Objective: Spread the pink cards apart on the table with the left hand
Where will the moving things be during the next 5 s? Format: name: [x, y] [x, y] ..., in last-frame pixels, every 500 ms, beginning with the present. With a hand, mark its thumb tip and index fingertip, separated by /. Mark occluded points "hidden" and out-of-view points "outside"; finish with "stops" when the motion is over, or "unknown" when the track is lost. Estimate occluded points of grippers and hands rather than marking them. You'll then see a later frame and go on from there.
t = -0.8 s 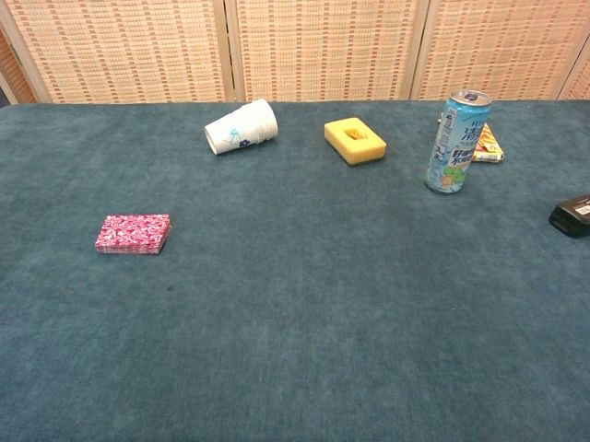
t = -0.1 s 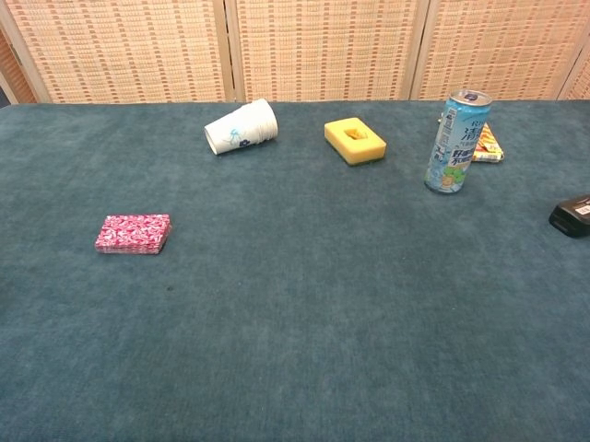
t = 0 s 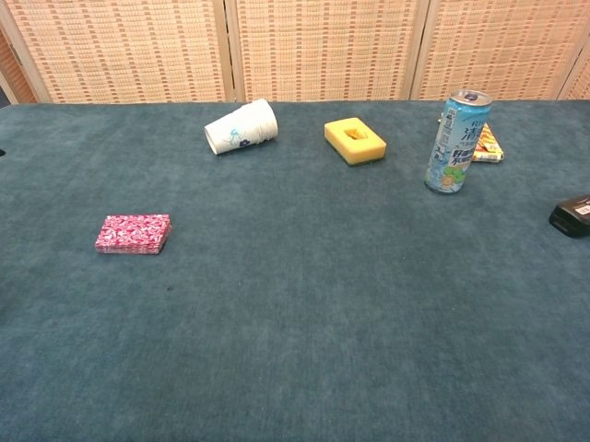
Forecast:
pink card stack: [134, 231] [134, 231] [134, 231] [134, 231] [134, 231] [134, 231] [134, 231] [134, 233] [133, 233] [113, 225] [61, 232]
left robot hand: outside [61, 247]/[109, 196] [93, 239]/[134, 195] [104, 245]/[136, 203] [108, 249]/[132, 208] [117, 251]/[139, 208] [124, 253]/[142, 212] [126, 254]/[141, 218] [128, 251]/[141, 218] [106, 244]/[121, 209] [54, 251]/[72, 215]

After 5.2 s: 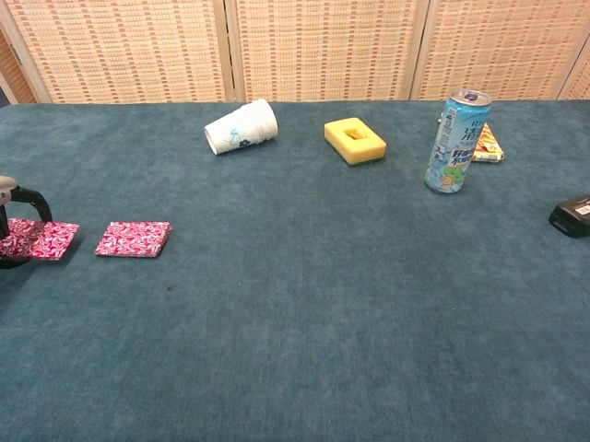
pink card stack: [134, 239] [134, 239] [134, 239] [134, 239] [134, 239] [134, 240] [133, 241] [125, 240] [93, 236] [18, 271] [4, 285]
left robot hand: [29, 259]/[48, 222] [20, 257]/[44, 207] [66, 251]/[94, 196] [110, 256]/[136, 203] [123, 262]/[145, 217] [129, 262]/[146, 224] [133, 261]/[148, 225] [128, 259]/[142, 222] [94, 258]/[112, 218] [18, 295]/[39, 250] [2, 310]/[21, 263]

